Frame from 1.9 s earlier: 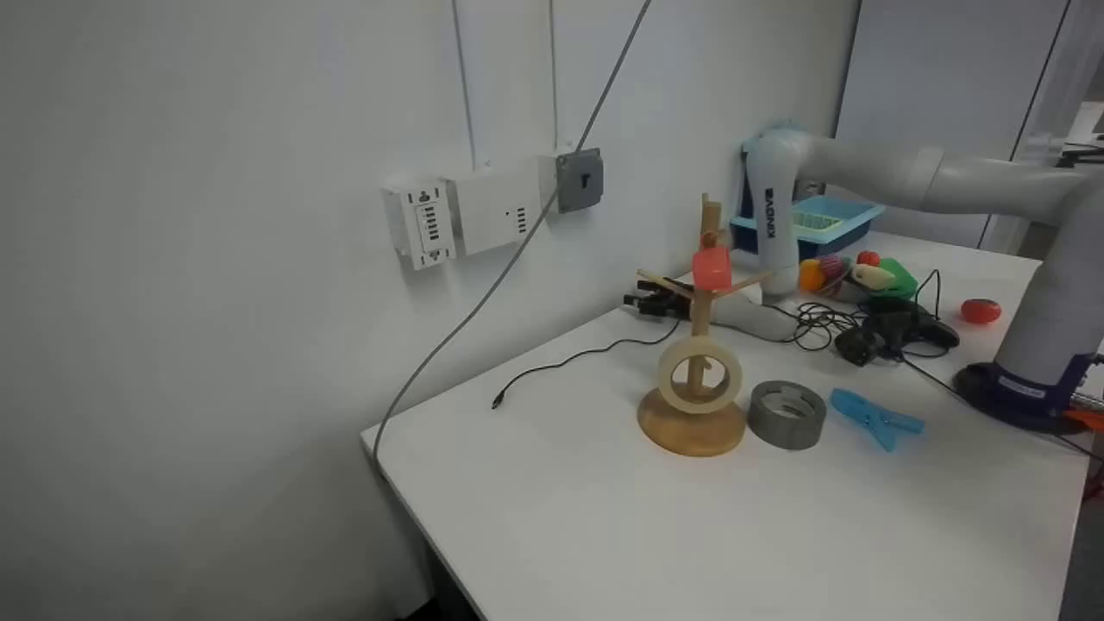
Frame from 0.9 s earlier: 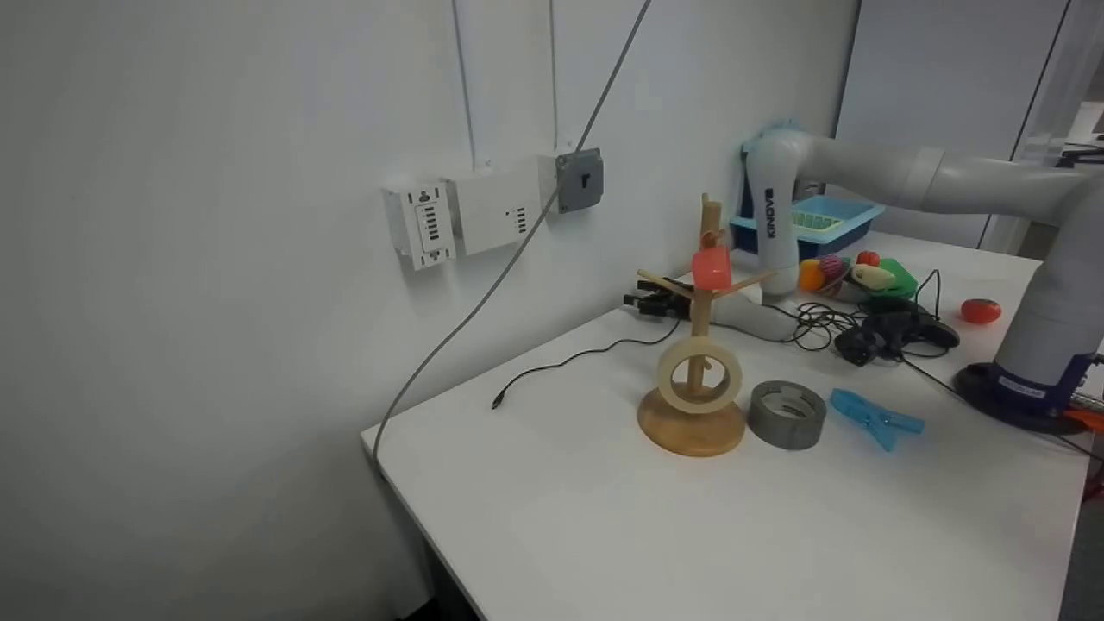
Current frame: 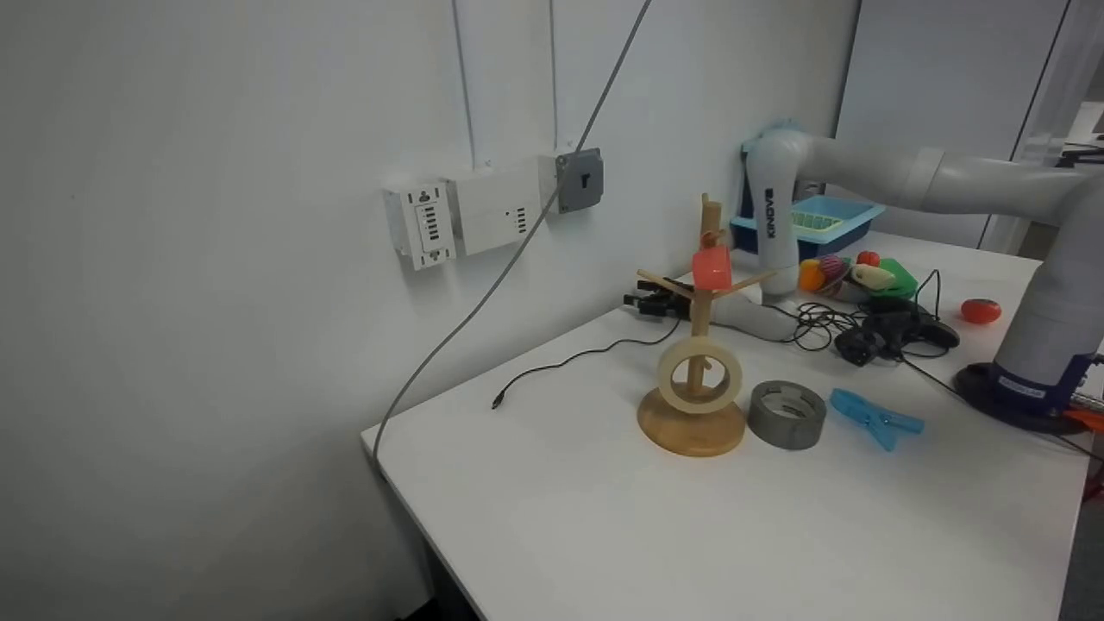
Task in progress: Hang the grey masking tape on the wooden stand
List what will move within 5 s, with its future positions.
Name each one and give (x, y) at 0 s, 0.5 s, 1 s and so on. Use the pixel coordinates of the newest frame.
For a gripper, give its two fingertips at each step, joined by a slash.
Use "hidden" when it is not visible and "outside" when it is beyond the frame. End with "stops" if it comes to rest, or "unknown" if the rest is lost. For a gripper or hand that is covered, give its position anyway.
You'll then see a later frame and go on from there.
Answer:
gripper: outside outside outside outside outside (1089, 332)/(1052, 377) (1027, 325)/(967, 355) (1013, 302)/(950, 326) (1011, 308)/(948, 332) (969, 340)/(909, 365) (916, 353)/(855, 370)

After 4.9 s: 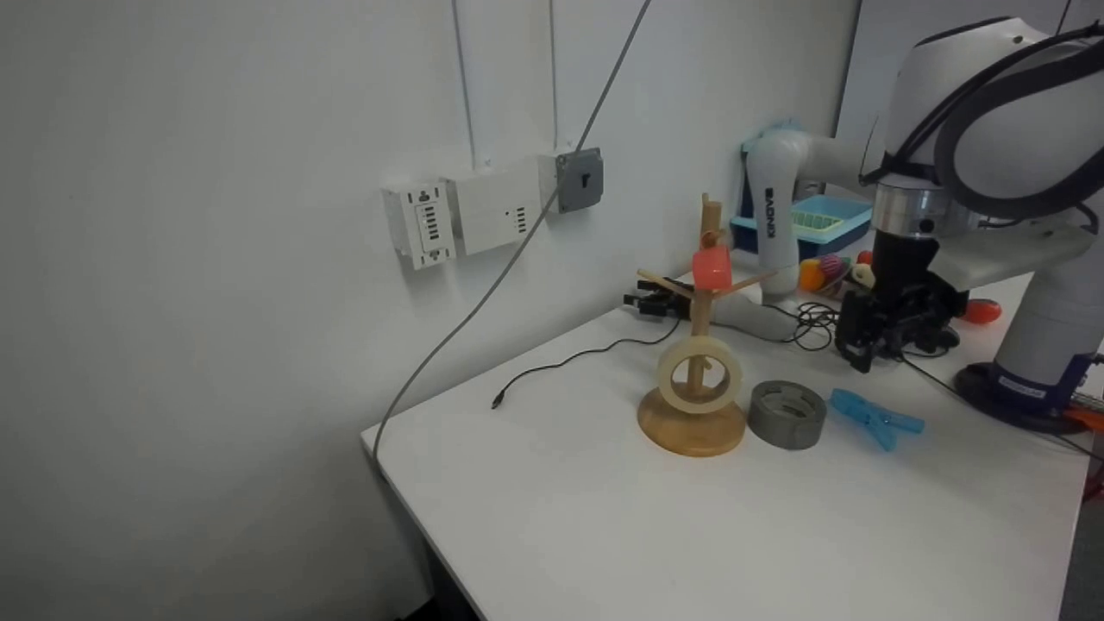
grey tape roll: (787, 416) (787, 416) (787, 416) (787, 416) (787, 416) (787, 416) (787, 416) (789, 415) (807, 405) (836, 378) (861, 343)
gripper: (924, 348)/(864, 368) (902, 354)/(843, 369) (902, 358)/(843, 372) (893, 381)/(833, 393) (882, 390)/(822, 399) (864, 397)/(805, 403) (845, 411)/(807, 413) (827, 411)/(816, 411) (843, 407)/(832, 408) (876, 371)/(865, 371) (903, 339)/(891, 341)

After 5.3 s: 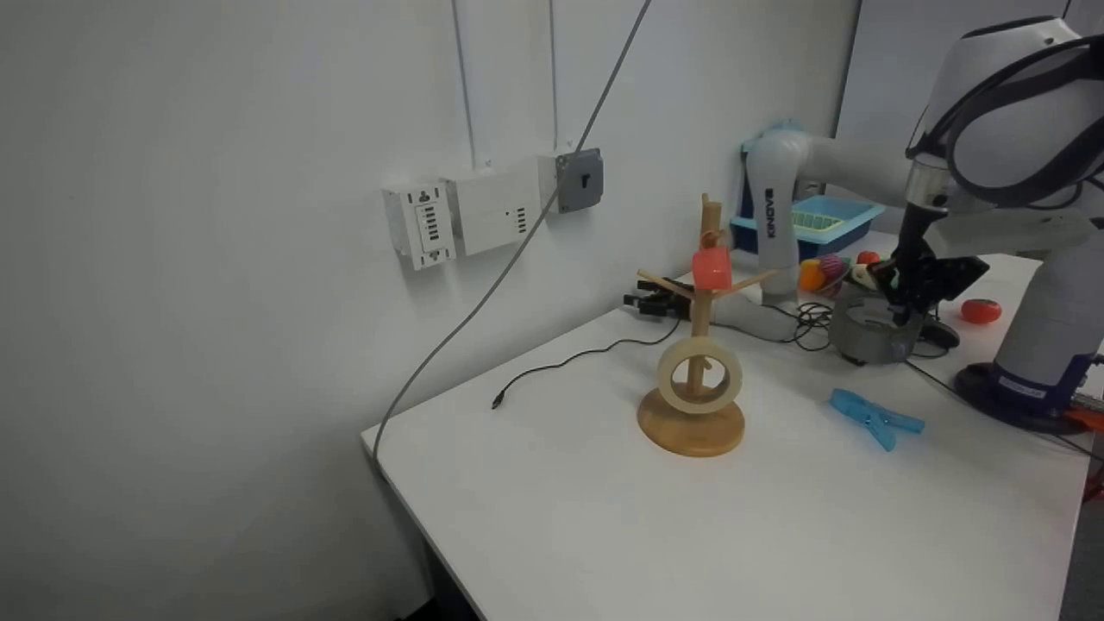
grey tape roll: (873, 324) (877, 296) (859, 281) (841, 271) (826, 262) (810, 255) stops
gripper: (916, 321)/(904, 322) (920, 288)/(907, 289) (901, 280)/(889, 279) (883, 273)/(872, 272) (863, 268)/(852, 265) (845, 263)/(835, 259) (844, 262)/(834, 258) (843, 264)/(833, 260) stops

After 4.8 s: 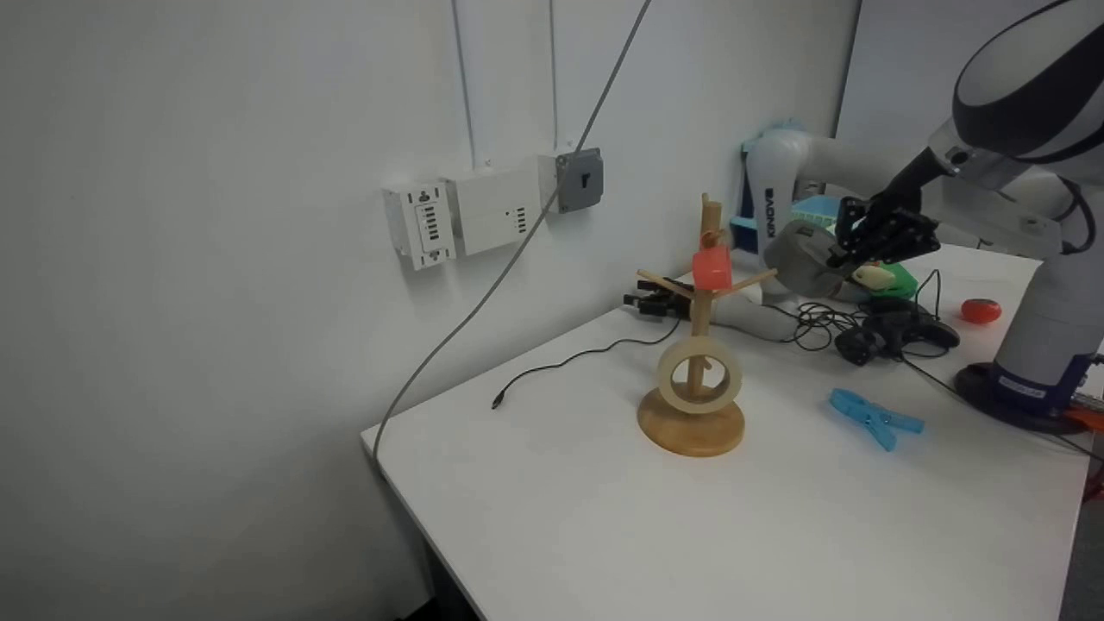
grey tape roll: (806, 259) (815, 243) (819, 237) (813, 246) (807, 255) (800, 267) (792, 278) (782, 288) (748, 309) stops
gripper: (842, 271)/(832, 268) (848, 257)/(838, 253) (859, 247)/(850, 243) (857, 262)/(849, 258) (840, 271)/(831, 267) (834, 283)/(826, 278) (825, 296)/(817, 292) (819, 301)/(810, 297) (833, 299)/(798, 282) (844, 293)/(799, 272) (873, 269)/(828, 257)

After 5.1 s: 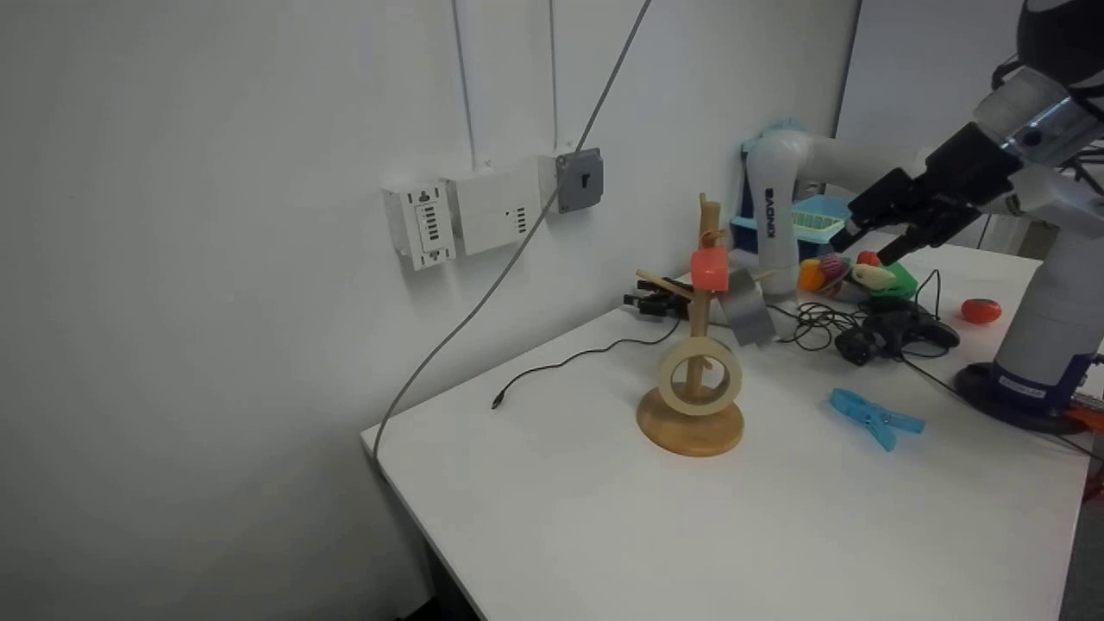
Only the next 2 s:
gripper: (881, 261)/(838, 249) (906, 235)/(868, 226) (920, 233)/(886, 224) (935, 242)/(904, 233) (936, 243)/(905, 234)

